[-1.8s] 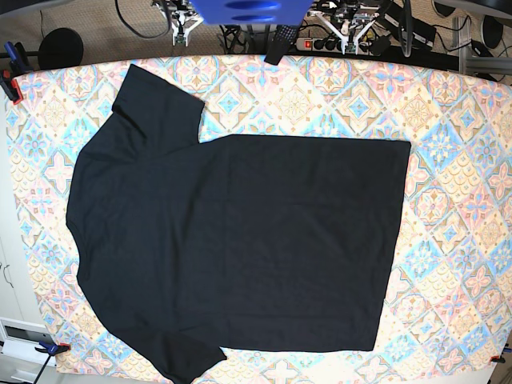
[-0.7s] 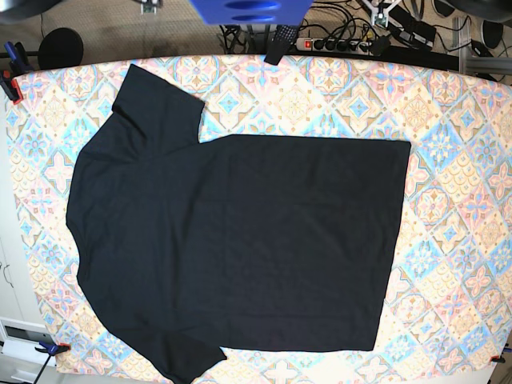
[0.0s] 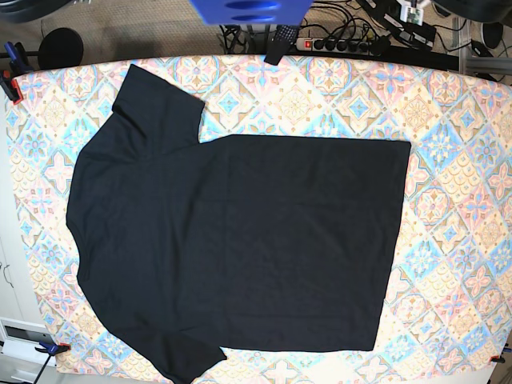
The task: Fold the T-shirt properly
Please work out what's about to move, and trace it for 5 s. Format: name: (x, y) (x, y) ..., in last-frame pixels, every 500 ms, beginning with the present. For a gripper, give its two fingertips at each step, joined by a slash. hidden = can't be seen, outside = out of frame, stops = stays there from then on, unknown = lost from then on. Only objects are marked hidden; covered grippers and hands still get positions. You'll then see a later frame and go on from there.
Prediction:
robot's left gripper: (395, 11)/(394, 11) (421, 72)/(416, 71) (403, 132)/(392, 135) (393, 124)/(379, 135) (405, 134)/(389, 154) (375, 156)/(367, 166) (371, 149)/(370, 150) stops
robot's right gripper: outside (78, 23)/(77, 23) (102, 50)/(101, 50) (101, 54)/(100, 54) (102, 54)/(100, 54) (104, 54)/(103, 54) (130, 79)/(118, 75) (127, 96)/(112, 89) (133, 83)/(114, 72) (150, 84)/(130, 77) (158, 79)/(152, 78)

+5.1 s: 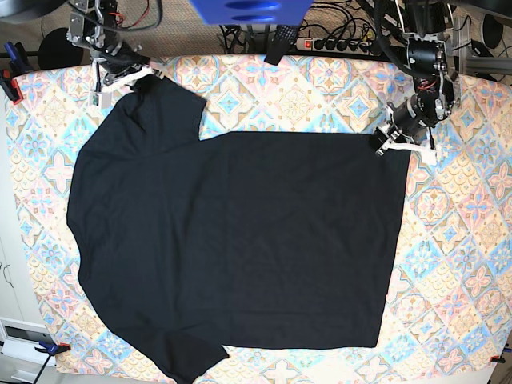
black T-shirt: (231, 230) (232, 198) (240, 174) (240, 182) (239, 208) (239, 215) stops
robot's left gripper: (371, 143)/(370, 144) (378, 105)/(377, 106) (390, 69)/(389, 70) (389, 116)/(388, 116) (395, 171)/(394, 171) (377, 204)/(376, 204) (377, 200)/(376, 201) (395, 182)/(377, 195) (399, 138)/(386, 154) (392, 148)/(380, 165) (376, 160)/(376, 161)
robot's right gripper: (151, 78)/(149, 77) (128, 50)/(126, 50) (128, 22)/(126, 21) (106, 66)/(105, 65) (104, 161)/(103, 160) (124, 190)/(122, 188) (139, 210)/(130, 204) (123, 185)/(108, 181) (124, 141)/(109, 137) (125, 139)/(109, 135) (103, 116)/(88, 106)

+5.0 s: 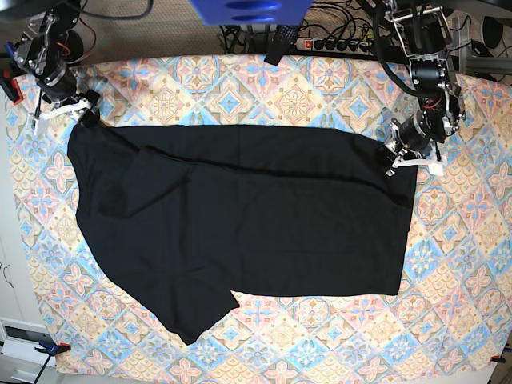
black T-shirt: (238, 214) (238, 214) (238, 214) (238, 203) (238, 155) (238, 153) stops
robot's left gripper: (376, 160)/(376, 161) (377, 158)/(376, 159) (376, 157)/(376, 158) (378, 141)/(377, 142) (386, 91)/(386, 92) (392, 83)/(382, 93) (425, 90)/(410, 109) (441, 163)/(423, 182) (425, 209)/(403, 226) (409, 215)/(384, 229) (365, 218)/(364, 219)
robot's right gripper: (103, 116)/(88, 106) (106, 134)/(91, 122) (111, 137)/(99, 124) (106, 130)/(104, 128) (97, 70)/(96, 69) (97, 65)/(86, 56) (73, 72)/(61, 62) (65, 107)/(51, 98) (82, 146)/(67, 139) (83, 145)/(68, 138) (76, 147)/(60, 140)

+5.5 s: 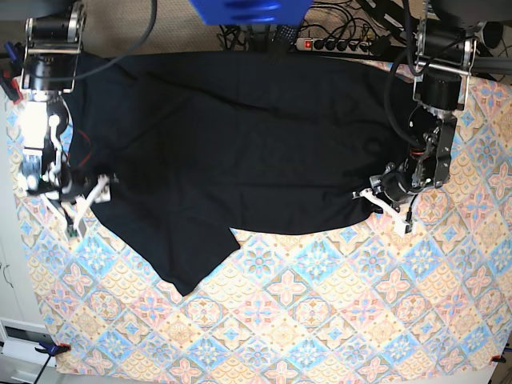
black T-shirt: (234, 150) (233, 148) (233, 146) (232, 141) (231, 132) (231, 123) (225, 109) (224, 105) stops
robot's left gripper: (367, 199)/(365, 200) (389, 190)/(388, 191) (389, 189)/(388, 189) (389, 189)/(388, 190) (386, 192)/(385, 192) (410, 161)/(409, 161) (398, 128)/(397, 128) (387, 126)/(374, 125) (395, 131)/(371, 131) stops
robot's right gripper: (108, 181)/(81, 185) (112, 204)/(87, 206) (112, 197)/(89, 197) (130, 190)/(127, 191) (106, 195)/(104, 196) (94, 164)/(91, 165) (79, 134)/(77, 135) (83, 122)/(70, 126) (86, 153)/(71, 160) (132, 189)/(119, 198) (136, 172)/(121, 180)

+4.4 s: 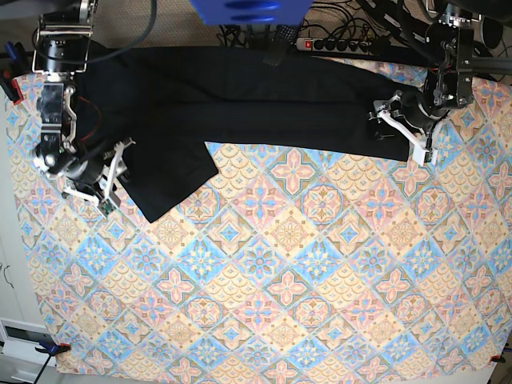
robot's left gripper: (394, 129)/(370, 129) (395, 130)/(371, 130) (395, 130)/(370, 131) (395, 131)/(370, 131) (395, 131)/(371, 131) (395, 131)/(371, 131) (396, 137)/(372, 137) (422, 142)/(400, 146) (417, 140)/(395, 144) (419, 141)/(396, 145) (430, 142)/(408, 148)
robot's right gripper: (126, 173)/(112, 182) (135, 181)/(120, 190) (140, 170)/(127, 177) (133, 171)/(131, 173) (112, 118)/(110, 120) (109, 64)/(106, 66) (99, 83)/(84, 95) (104, 112)/(87, 121) (113, 151)/(97, 160) (118, 84)/(111, 89) (124, 76)/(117, 82)

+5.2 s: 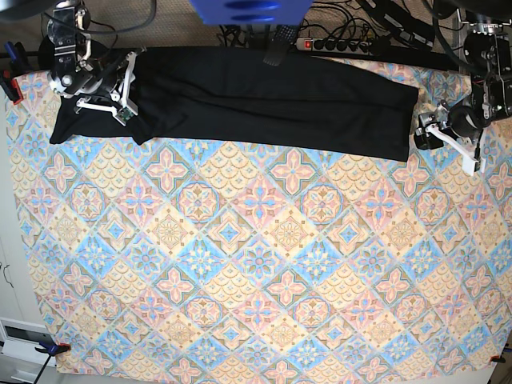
black T-shirt: (230, 99) (230, 99) (230, 99) (254, 103) (278, 107) (293, 109) (273, 105) (261, 102) stops
robot's left gripper: (437, 136)/(414, 140) (415, 121)/(391, 119) (402, 111)/(380, 110) (376, 108)/(370, 106) (438, 141)/(436, 141) (459, 152)/(457, 152) (387, 131)/(385, 131) (334, 115)/(332, 115) (337, 141)/(307, 124) (394, 133)/(365, 126) (297, 90)/(271, 74)
robot's right gripper: (132, 74)/(125, 80) (132, 75)/(125, 80) (132, 75)/(125, 80) (132, 74)/(125, 80) (135, 88)/(128, 95) (120, 100)/(113, 106) (104, 105)/(96, 111) (98, 107)/(90, 112) (94, 108)/(86, 113) stops

